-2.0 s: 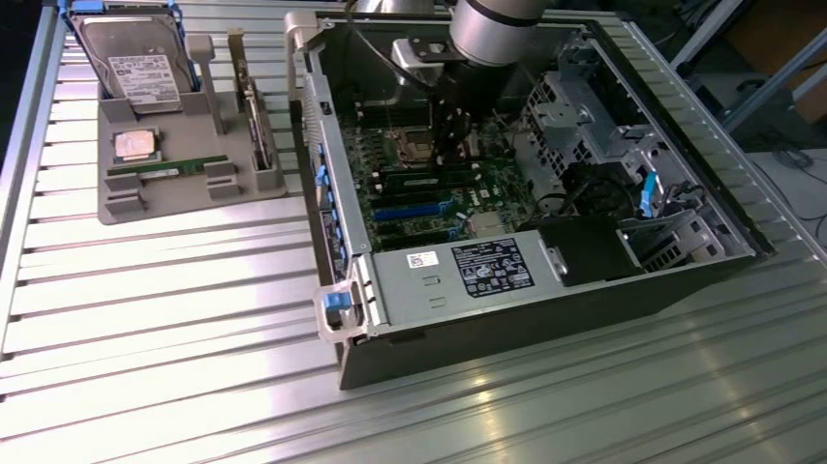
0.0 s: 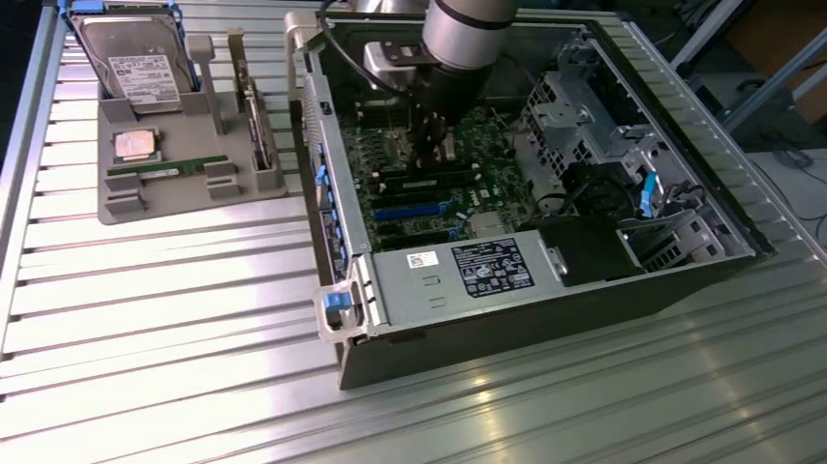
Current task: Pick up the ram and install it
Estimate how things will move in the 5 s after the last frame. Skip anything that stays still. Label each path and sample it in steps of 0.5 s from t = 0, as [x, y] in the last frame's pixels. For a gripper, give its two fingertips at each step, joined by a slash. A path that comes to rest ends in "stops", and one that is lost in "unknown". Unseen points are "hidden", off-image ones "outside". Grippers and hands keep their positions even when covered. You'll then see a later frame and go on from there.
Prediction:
black robot gripper: [413, 168]/[419, 168] [448, 163]/[453, 163] [482, 159]/[487, 159] [507, 149]/[512, 149] [518, 131]/[523, 131] stops

